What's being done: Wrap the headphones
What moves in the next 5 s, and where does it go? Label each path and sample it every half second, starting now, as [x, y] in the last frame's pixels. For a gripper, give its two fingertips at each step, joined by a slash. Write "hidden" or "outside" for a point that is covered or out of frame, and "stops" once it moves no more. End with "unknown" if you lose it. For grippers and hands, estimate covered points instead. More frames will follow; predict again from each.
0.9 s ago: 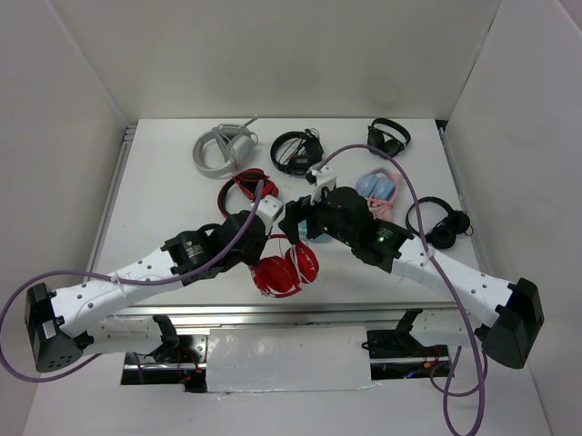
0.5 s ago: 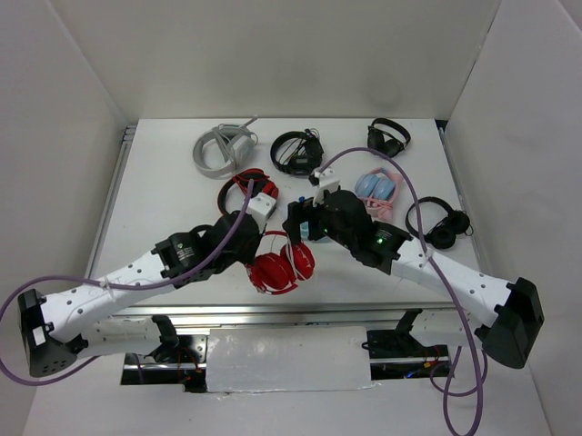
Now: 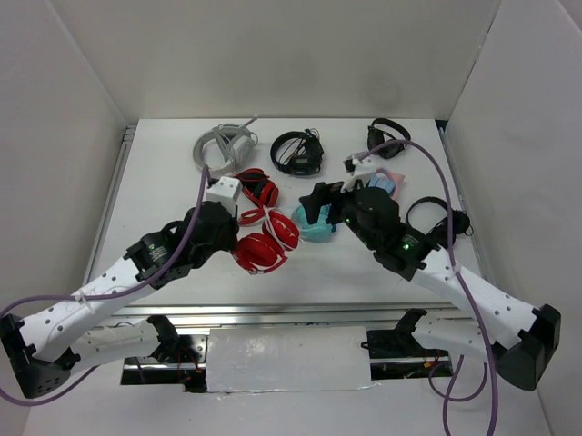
red headphones with white cable: [266, 241] [243, 247] [232, 254] [225, 243] [200, 219] [190, 192] [184, 186] [174, 186] [170, 189] stops
robot's left gripper: [235, 226]/[238, 226] [209, 238]/[212, 238] [198, 251]/[201, 250] [196, 246]/[199, 245] [173, 228]/[176, 227] [165, 198]/[167, 197] [162, 188]/[164, 187] [147, 186]/[150, 185] [134, 188]/[153, 184] [127, 183]/[154, 176] [129, 172]/[157, 159]
robot's right gripper: [302, 198]/[333, 190] [322, 202]/[351, 199] [323, 206]/[351, 205] [323, 206]/[350, 205] [321, 207]/[346, 206] [316, 206]/[341, 206] [316, 207]/[341, 206] [316, 208]/[342, 207] [319, 204]/[345, 203] [323, 202]/[349, 201] [335, 197]/[362, 199]

